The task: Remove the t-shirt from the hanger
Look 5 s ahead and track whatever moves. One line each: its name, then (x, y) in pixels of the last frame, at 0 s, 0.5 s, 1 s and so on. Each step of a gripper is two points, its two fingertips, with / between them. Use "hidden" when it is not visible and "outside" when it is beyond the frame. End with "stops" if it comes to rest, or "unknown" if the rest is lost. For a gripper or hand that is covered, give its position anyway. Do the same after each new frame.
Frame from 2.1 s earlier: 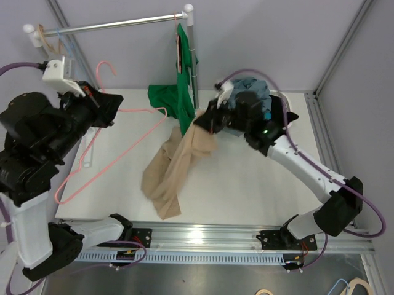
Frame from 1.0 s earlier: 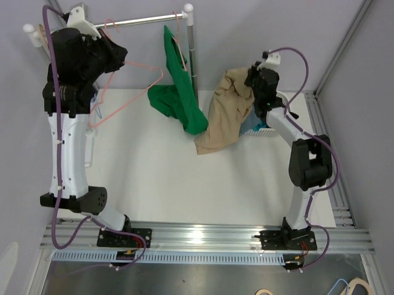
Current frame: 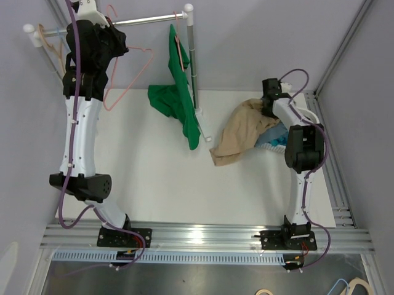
tan t-shirt: (245, 129) (256, 128) stops
pink wire hanger: (124, 65) (120, 60) (94, 61) (105, 66) (113, 66) (108, 68) (103, 71) (100, 71) (96, 68) (98, 68) (95, 69)
pink wire hanger: (180, 47) (180, 47) (180, 47) (180, 47) (180, 47) (180, 47) (180, 47) (180, 47) (179, 46) (177, 45) (173, 42)
white laundry basket with clothes: (286, 127) (300, 134) stops
robot's left gripper: (123, 35)/(123, 35) (116, 30)/(116, 30) (88, 31)/(88, 31) (90, 34)/(90, 33) (92, 36)/(95, 35) (77, 37)/(95, 29) (111, 61)/(131, 54) (163, 53)/(181, 50) (173, 43)/(190, 40) (180, 41)/(180, 41) (172, 22)/(172, 22)
robot's right gripper: (273, 117)/(273, 117) (282, 117)/(292, 122) (271, 110)/(289, 118) (271, 97)/(290, 106) (268, 98)/(288, 107) (267, 96)/(287, 105) (264, 97)/(284, 105) (267, 94)/(287, 103) (268, 92)/(288, 101) (268, 93)/(287, 102) (266, 96)/(286, 105)

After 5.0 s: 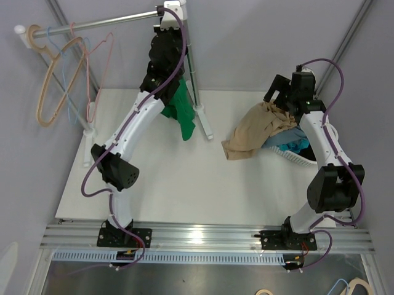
green t-shirt: (176, 92) (162, 114) (165, 123) (167, 132) (168, 143) (171, 150) (207, 132) (289, 83) (285, 115) (278, 126) (278, 128)
pink wire hanger: (173, 42) (145, 58) (145, 74) (152, 88) (159, 104) (140, 135) (117, 159) (120, 149) (120, 122) (134, 82) (126, 69)
robot's left gripper: (169, 22)/(169, 22) (144, 45)/(144, 45) (146, 62)/(146, 62) (151, 72)/(151, 72) (155, 57)/(155, 57) (151, 127)/(151, 127) (117, 141)/(117, 141) (121, 132)/(121, 132) (119, 106)/(119, 106) (132, 63)/(132, 63) (122, 55)/(122, 55)
robot's right gripper: (266, 96)/(285, 105) (237, 104)/(256, 103) (194, 152)/(202, 136) (171, 158)/(171, 157) (173, 186)/(173, 186) (175, 144)/(175, 144) (208, 100)/(208, 100) (322, 3)/(323, 3) (312, 63)/(312, 63) (285, 120)/(285, 120) (290, 104)/(296, 108)

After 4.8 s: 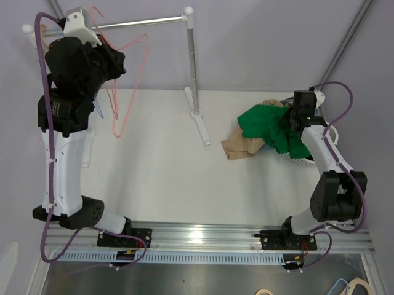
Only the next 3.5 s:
pink wire hanger: (124, 71) (128, 65) (131, 57) (131, 55) (132, 65) (126, 69) stops
robot's left gripper: (123, 55)/(123, 55) (127, 52)/(127, 52) (129, 37)/(129, 37) (129, 42)/(129, 42) (129, 50)/(130, 50) (113, 42)/(120, 40) (95, 84)/(120, 75) (118, 153)/(139, 153)
robot's right gripper: (285, 117)/(289, 120) (289, 96)/(304, 107) (292, 91)/(309, 102) (288, 95)/(306, 105) (282, 96)/(300, 106) (281, 97)/(300, 107) (272, 99)/(294, 106) (261, 136)/(281, 137)

